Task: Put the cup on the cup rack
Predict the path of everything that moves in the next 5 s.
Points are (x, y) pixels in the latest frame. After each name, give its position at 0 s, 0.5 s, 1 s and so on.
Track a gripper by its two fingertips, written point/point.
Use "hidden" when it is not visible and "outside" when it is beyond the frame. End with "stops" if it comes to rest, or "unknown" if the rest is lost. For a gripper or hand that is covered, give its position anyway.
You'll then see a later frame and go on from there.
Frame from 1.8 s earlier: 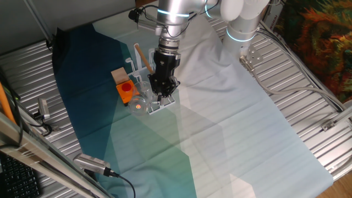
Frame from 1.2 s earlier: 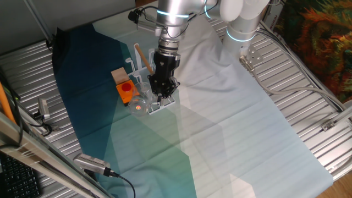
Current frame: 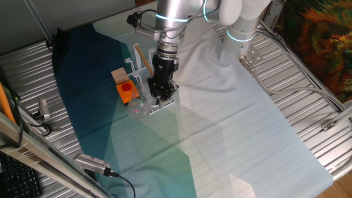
clear plastic cup with handle: (139, 102) (130, 108) (122, 113) stops
gripper: (160, 107)/(158, 106) (161, 104)/(157, 102) (163, 102)/(157, 99) (160, 104)/(152, 99) (152, 121)/(144, 115) (151, 119)/(147, 115) stops

